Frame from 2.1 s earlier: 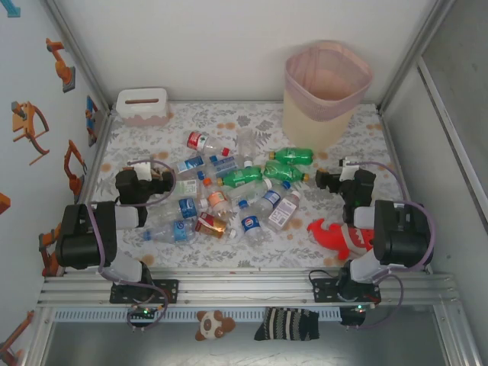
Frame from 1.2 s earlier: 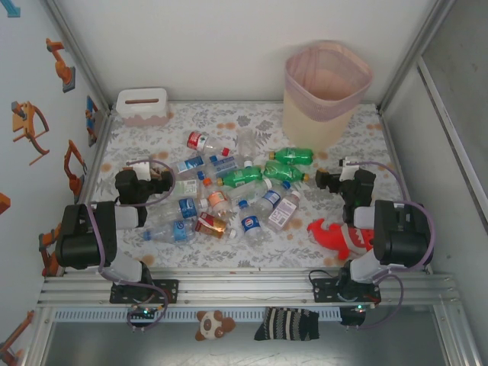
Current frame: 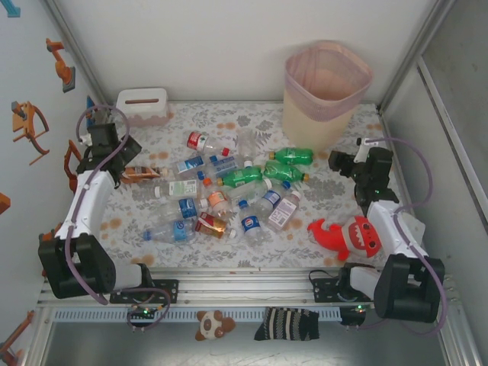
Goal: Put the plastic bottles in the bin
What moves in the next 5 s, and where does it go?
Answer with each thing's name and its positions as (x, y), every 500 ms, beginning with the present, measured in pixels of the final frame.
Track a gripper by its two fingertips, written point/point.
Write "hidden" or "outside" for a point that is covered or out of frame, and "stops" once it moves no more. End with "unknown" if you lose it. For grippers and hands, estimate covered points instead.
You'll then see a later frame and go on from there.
brown coffee bottle: (146, 174) (146, 174) (146, 174) (146, 175) (145, 174) (150, 158) (160, 134) (193, 126) (221, 136) (224, 138) (231, 131)
robot's left gripper: (107, 166)/(128, 147) (122, 182)/(127, 157) (136, 188)/(137, 166) (133, 189)/(133, 171) (131, 187)/(132, 174) (119, 170)/(120, 156) (126, 131)/(132, 120) (185, 110)/(191, 111) (218, 119)/(220, 129) (223, 121)/(224, 133) (223, 120)/(224, 133)
robot's right gripper: (334, 151)/(354, 155) (335, 152)/(354, 157) (336, 150)/(355, 156) (337, 149)/(356, 155) (339, 149)/(358, 155) (342, 143)/(361, 148) (326, 134)/(342, 135) (285, 142)/(295, 134) (247, 161)/(250, 145) (229, 174)/(230, 162) (230, 174)/(230, 166)

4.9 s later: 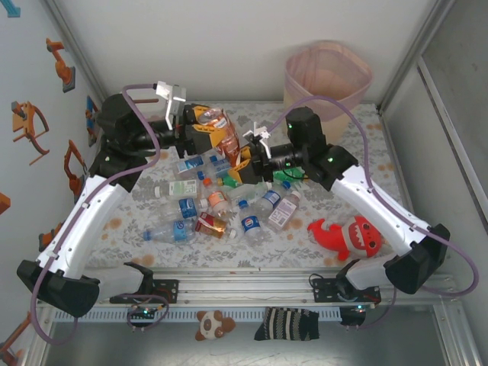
brown coffee bottle: (224, 138) (260, 104) (297, 71) (331, 52) (332, 57) (332, 62) (332, 68) hidden hidden hidden hidden
robot's left gripper: (223, 121)/(224, 133) (207, 108)/(217, 132) (185, 115)/(206, 132) (185, 126)/(206, 139) (188, 134)/(208, 144) (190, 140)/(210, 149) (192, 141)/(211, 149) (193, 141)/(213, 149) (193, 140)/(212, 147) stops
robot's right gripper: (230, 174)/(230, 166) (238, 164)/(240, 156) (288, 104)/(295, 102) (319, 79)/(327, 80) (319, 82)/(327, 83) (321, 86)/(329, 87) (325, 94)/(334, 95) (328, 83)/(342, 85) (336, 76)/(351, 77) (344, 90)/(359, 100) (349, 99)/(353, 103)

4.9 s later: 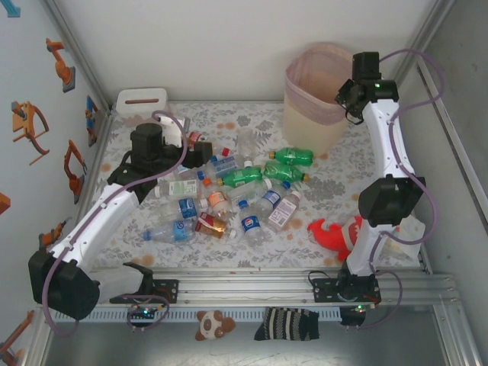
clear square bottle with white cap: (180, 189) (180, 189) (180, 189) (180, 189) (180, 189) (180, 189) (179, 188) (175, 184) (170, 181) (170, 171) (188, 156)
robot's left gripper: (191, 141)/(211, 146) (187, 141)/(207, 145) (185, 142)/(205, 146) (174, 147)/(195, 145) (147, 174)/(159, 157) (152, 197)/(155, 179) (159, 203)/(161, 186) (160, 202)/(161, 189) (156, 197)/(156, 187) (142, 175)/(144, 165) (164, 135)/(169, 131)
robot's right gripper: (342, 98)/(349, 105) (362, 99)/(364, 100) (365, 91)/(370, 92) (364, 82)/(381, 87) (379, 73)/(397, 80) (371, 89)/(388, 97) (370, 89)/(388, 96) (372, 88)/(390, 95) (374, 86)/(392, 94) (360, 90)/(376, 95) (309, 109)/(318, 106)

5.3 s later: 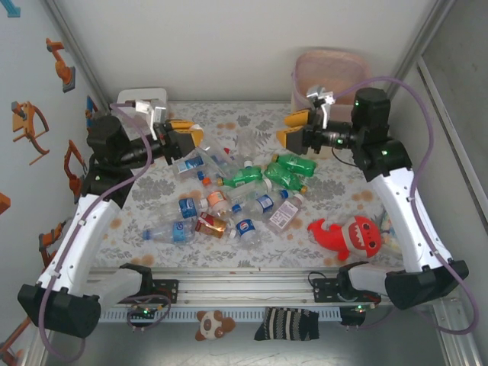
clear square bottle with white cap: (215, 155) (232, 170) (232, 172) (231, 172) (240, 156) (285, 99) (320, 68) (325, 82) (322, 91) hidden hidden
robot's left gripper: (197, 128)/(201, 134) (219, 145)/(219, 159) (222, 150)/(221, 165) (222, 152)/(221, 166) (210, 140)/(215, 170) (187, 122)/(205, 137) (184, 134)/(202, 137) (186, 138)/(202, 140) stops
robot's right gripper: (277, 135)/(282, 123) (251, 177)/(248, 147) (236, 190)/(230, 164) (236, 188)/(231, 168) (241, 175)/(240, 157) (282, 95)/(295, 88) (317, 65)/(332, 70) (316, 83)/(330, 88) (314, 98)/(329, 102) (314, 100)/(330, 104) (319, 89)/(337, 94)

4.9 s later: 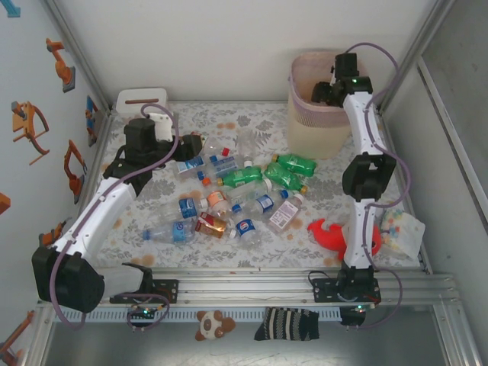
clear bottle with red label and cap: (206, 143) (206, 143) (206, 143) (206, 143) (205, 146) (204, 145) (198, 130) (201, 117) (218, 123) (231, 135) (235, 139)
robot's left gripper: (183, 140)/(200, 140) (181, 146)/(198, 143) (175, 138)/(189, 125) (184, 154)/(196, 135) (190, 151)/(197, 132) (193, 150)/(198, 135) (184, 130)/(190, 117) (182, 101)/(191, 94) (213, 99)/(219, 107) (234, 117)/(234, 129) (237, 119)/(237, 132)
robot's right gripper: (317, 95)/(334, 100) (331, 67)/(351, 72) (339, 74)/(361, 80) (343, 84)/(366, 90) (344, 86)/(366, 92) (344, 86)/(366, 92) (347, 85)/(369, 91) (317, 93)/(333, 94) (270, 114)/(278, 102) (244, 142)/(246, 121) (233, 152)/(231, 135)

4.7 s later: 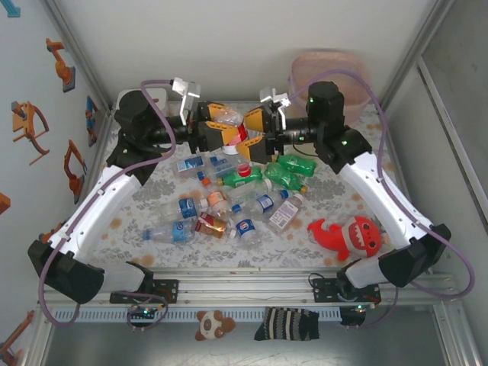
clear bottle with red label and cap: (234, 139) (235, 139) (236, 137) (283, 94) (322, 63) (326, 74) (327, 87) hidden (323, 105) stops
robot's left gripper: (236, 119)/(236, 132) (237, 119)/(237, 132) (233, 113)/(235, 135) (195, 106)/(210, 124) (194, 114)/(210, 128) (196, 120)/(212, 131) (197, 124)/(214, 134) (197, 125)/(213, 134) (192, 132)/(210, 137) (186, 142)/(203, 153) (178, 162)/(191, 176)
robot's right gripper: (239, 149)/(238, 128) (233, 152)/(230, 136) (232, 147)/(230, 134) (260, 104)/(268, 95) (316, 54)/(331, 54) (326, 73)/(341, 74) (323, 95)/(336, 95) (324, 97)/(344, 98) (329, 84)/(351, 85) (339, 66)/(364, 69) (345, 71)/(370, 73)

